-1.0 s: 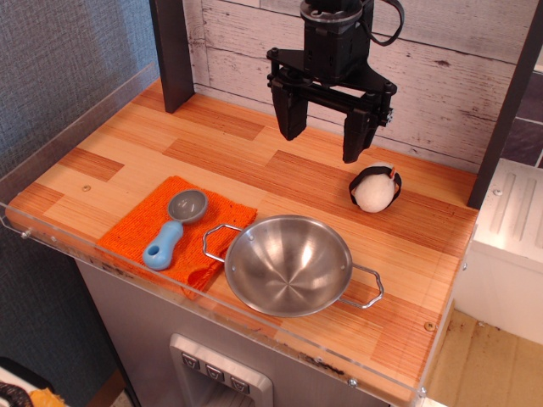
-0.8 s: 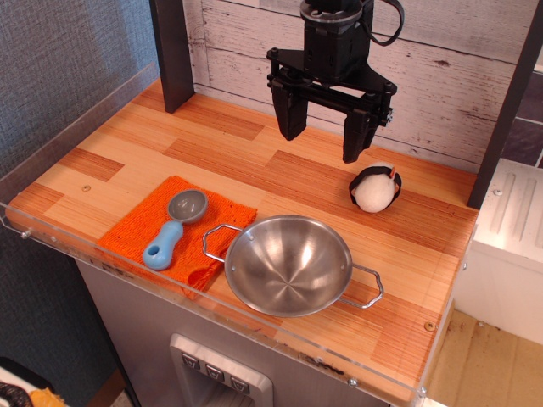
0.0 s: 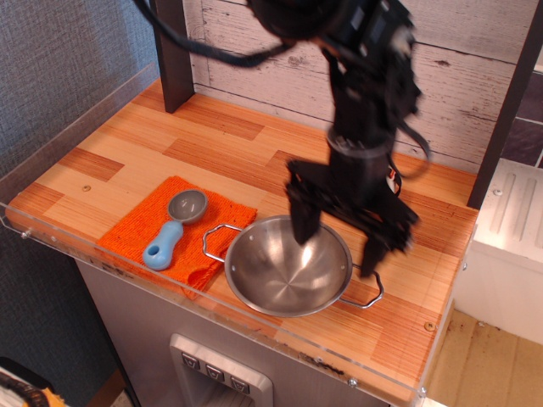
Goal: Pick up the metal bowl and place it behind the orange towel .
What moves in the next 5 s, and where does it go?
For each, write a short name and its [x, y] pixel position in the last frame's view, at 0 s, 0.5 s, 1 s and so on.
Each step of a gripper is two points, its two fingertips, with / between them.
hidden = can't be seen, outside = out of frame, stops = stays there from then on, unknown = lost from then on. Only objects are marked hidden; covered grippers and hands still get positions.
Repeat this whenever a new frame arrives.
metal bowl with two handles: [288, 265] [292, 264] [289, 265] [289, 265] [288, 265] [291, 263] [297, 252] [279, 168] [212, 118] [209, 124] [206, 126]
black robot gripper: [302, 243]/[366, 276] [312, 265]/[373, 300] [297, 254]/[361, 287] [289, 241]/[352, 274] [311, 258]/[371, 297] [319, 293]/[367, 333] [325, 284]/[343, 303] [309, 175]/[325, 190] [237, 119]/[250, 129] [232, 126]/[244, 135] [234, 111]/[260, 120]

